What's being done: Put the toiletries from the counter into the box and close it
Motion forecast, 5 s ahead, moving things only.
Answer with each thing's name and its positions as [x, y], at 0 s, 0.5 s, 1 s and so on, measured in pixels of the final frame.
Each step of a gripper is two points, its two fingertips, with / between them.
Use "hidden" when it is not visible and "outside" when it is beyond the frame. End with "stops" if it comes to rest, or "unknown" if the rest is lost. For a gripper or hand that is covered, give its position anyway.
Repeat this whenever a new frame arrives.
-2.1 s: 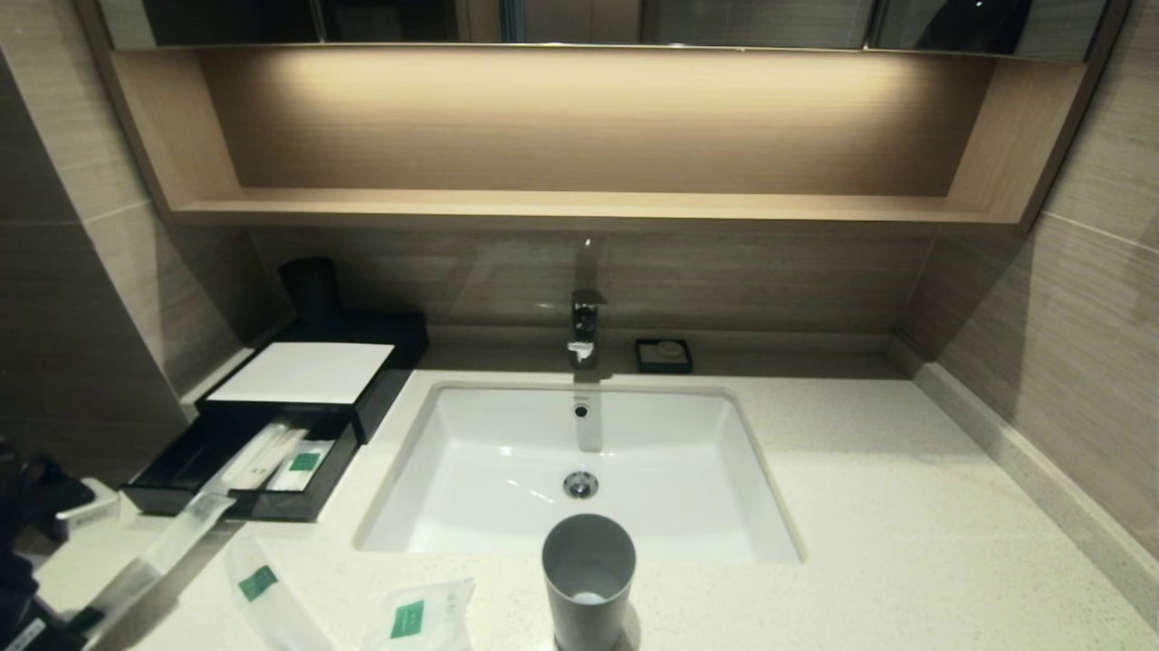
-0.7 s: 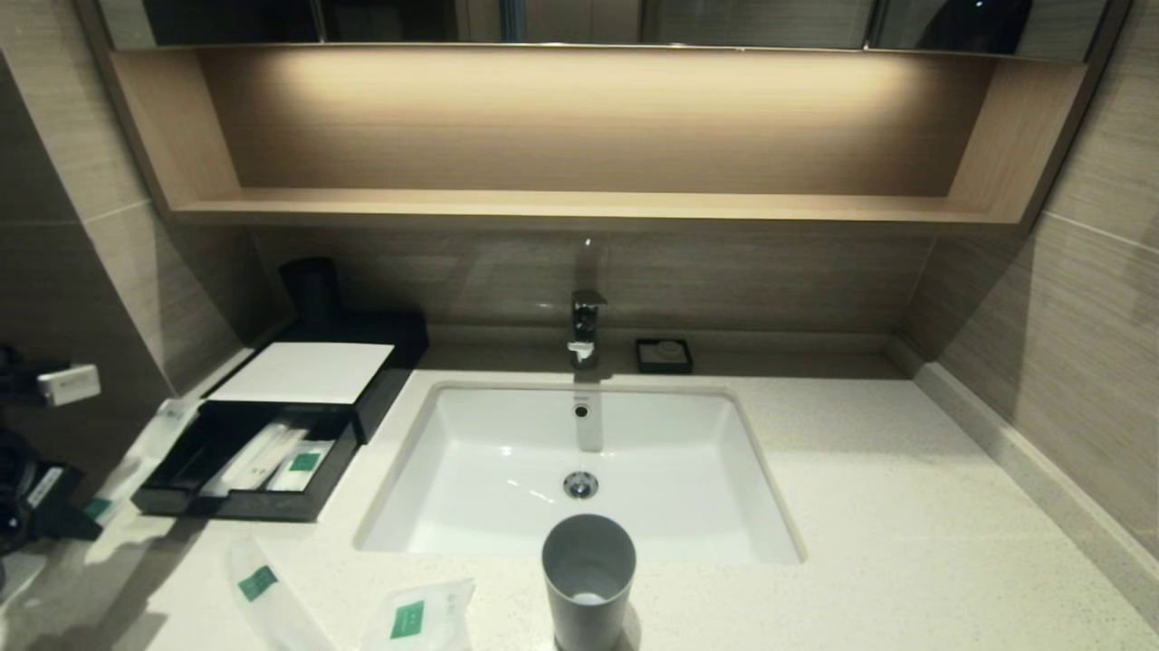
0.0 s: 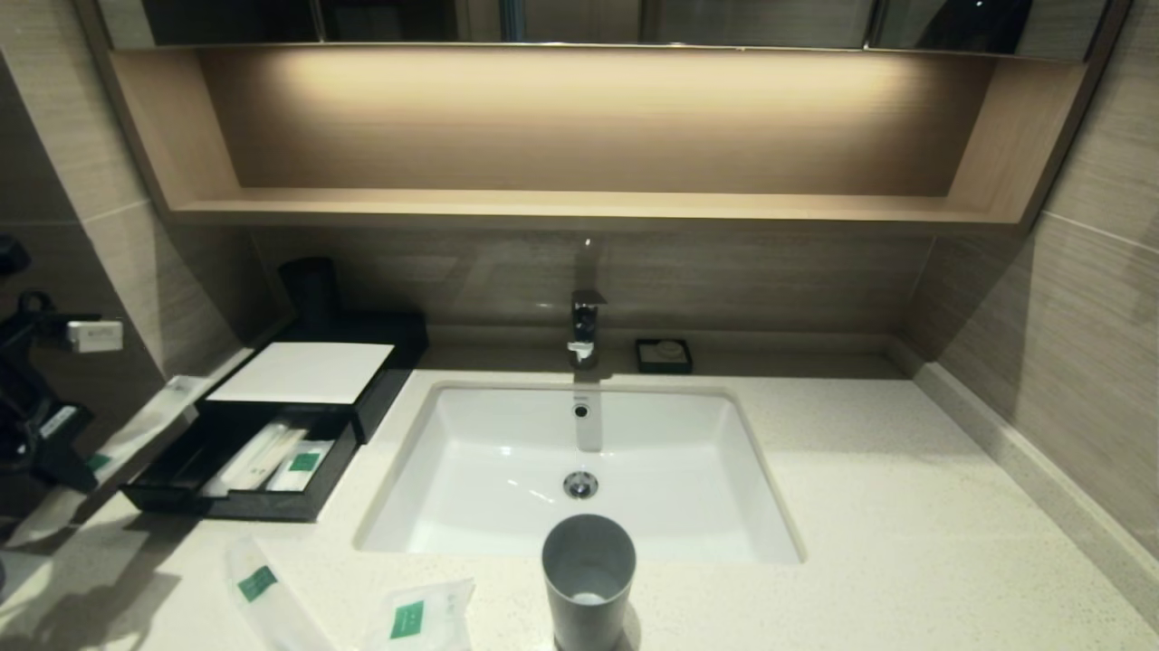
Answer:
narrow white toiletry packet: [112, 456] [106, 463] [118, 468] [141, 473] [151, 467] [161, 464] [171, 462] [180, 460] [192, 459] [190, 453] [203, 451]
robot's left gripper: [74, 488]/[85, 491] [63, 493]/[74, 496] [87, 491]/[97, 494] [102, 500]/[112, 503] [111, 493]/[121, 495] [128, 494]/[137, 496] [145, 489]/[154, 491] [158, 482]/[167, 484] [173, 473]/[182, 475] [181, 460]/[190, 462] [196, 452]/[205, 454]

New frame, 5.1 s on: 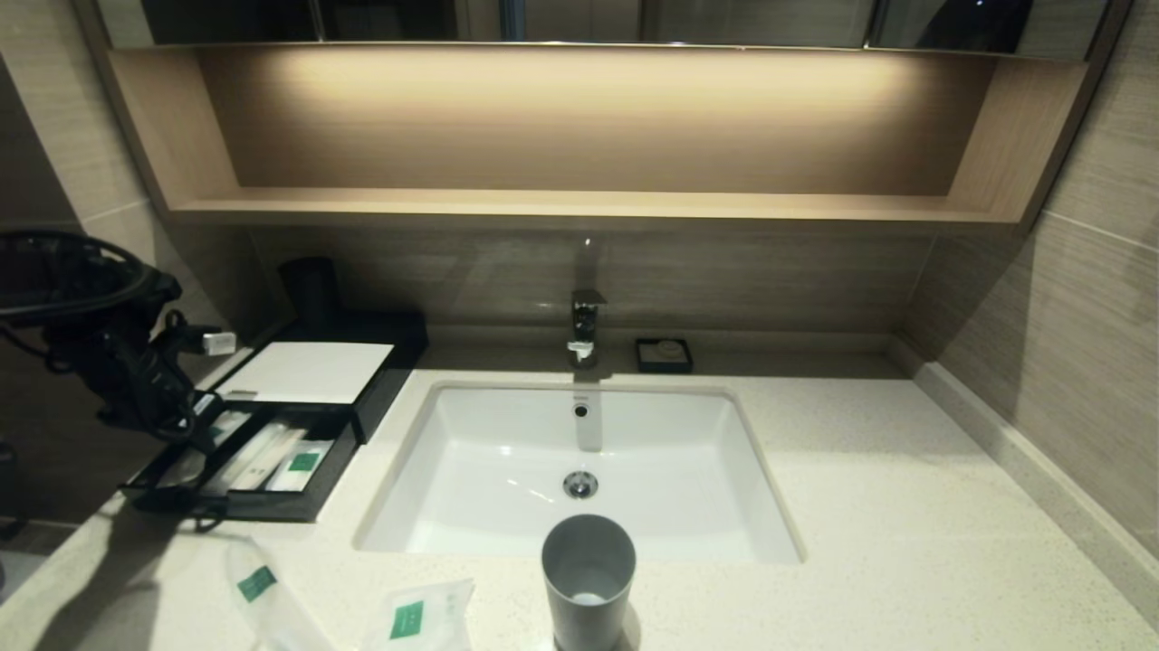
robot's left gripper: [198, 451]/[207, 453] [202, 447]/[211, 449] [211, 447]/[220, 449] [208, 447]/[217, 448] [203, 447]/[222, 450] [186, 443]/[238, 453] [176, 436]/[242, 447] [145, 429]/[225, 436] [136, 442]/[199, 438] [146, 514]/[149, 513] [167, 590]/[170, 589]

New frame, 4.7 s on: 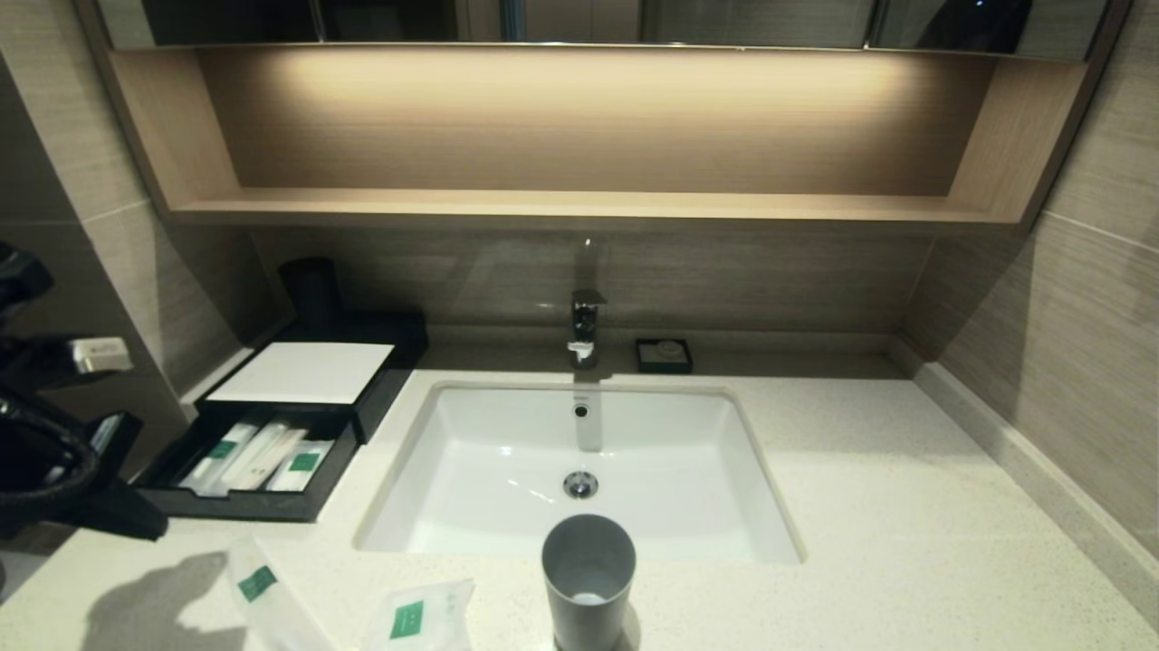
robot's left gripper: [156, 533]/[159, 532] [164, 629]/[168, 627] outside outside outside outside outside outside outside/[347, 646] outside/[364, 632] outside/[368, 627]

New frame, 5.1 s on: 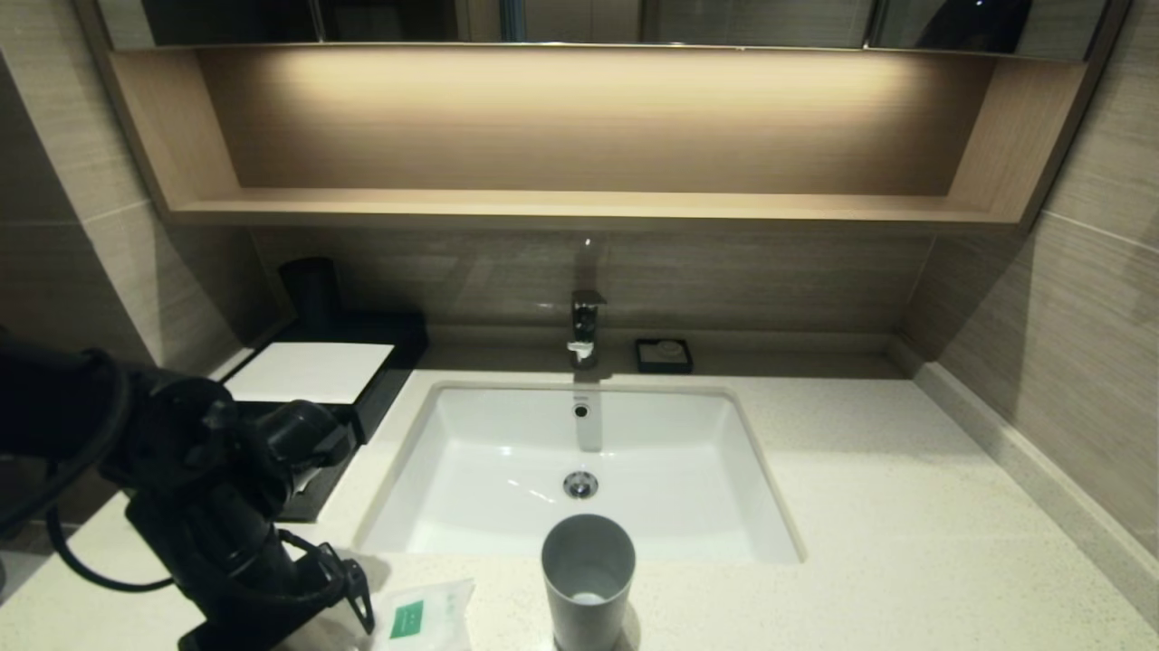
wide white toiletry packet: [279, 609] [279, 609] [279, 609] [279, 609] [279, 610] [279, 611] hidden hidden [206, 535] [185, 489] [159, 430]
robot's left gripper: outside/[367, 628] outside/[365, 627] outside/[366, 628] outside/[360, 634] outside outside outside outside [239, 631]/[251, 624] [170, 602]/[184, 599] [122, 525]/[134, 525]

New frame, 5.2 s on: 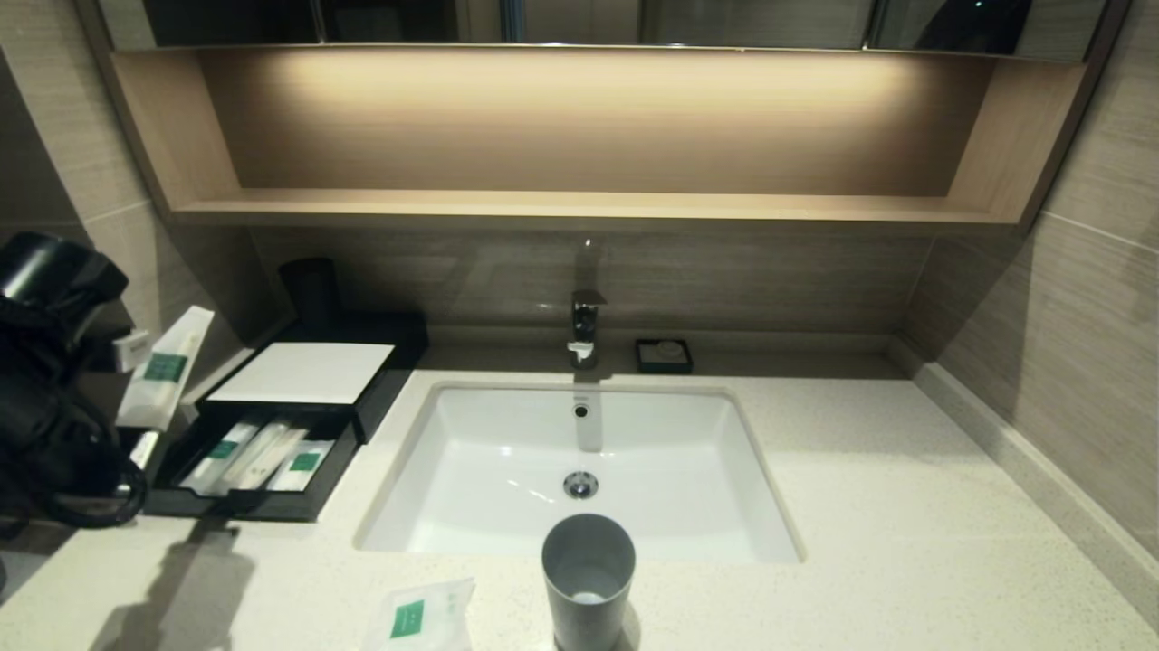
wide white toiletry packet: [148, 407] [162, 383] [138, 380] [130, 393] [141, 420] [158, 439] [162, 454] [171, 465] [177, 471] stops
robot's left gripper: [113, 500]/[125, 500] [135, 462]/[146, 462] [102, 457]/[112, 458] [83, 467]/[93, 467] [91, 491]/[100, 491] [115, 503]/[123, 503] [111, 517]/[120, 516] [122, 525]/[131, 525] [133, 526]/[142, 525] [121, 535]/[130, 535] [126, 538]/[135, 537]

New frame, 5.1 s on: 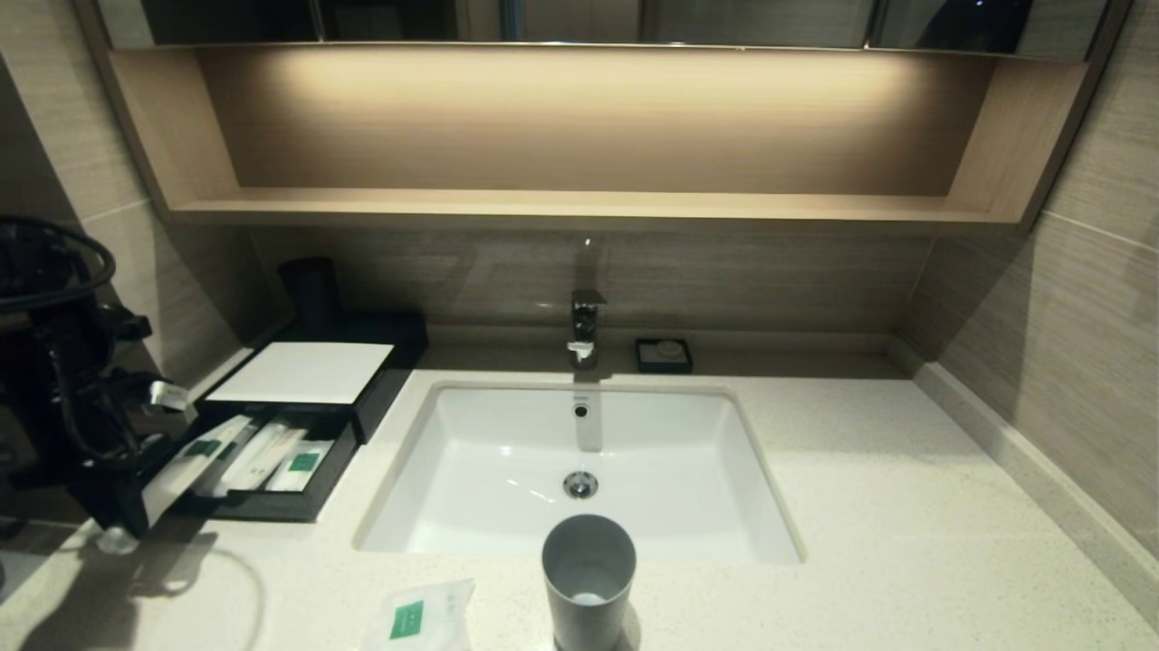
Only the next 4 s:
wide white toiletry packet: [176, 479] [180, 472] [184, 468] [186, 467] [188, 467] [180, 469] [176, 472] [182, 478] [199, 473]
robot's left gripper: [126, 538]/[135, 537] [137, 527]/[146, 527] [150, 516]/[158, 515] [159, 510]/[167, 509] [159, 510]/[167, 510] [137, 521]/[146, 520] [133, 524]/[142, 522] [135, 531]/[145, 530] [166, 524]/[175, 523]

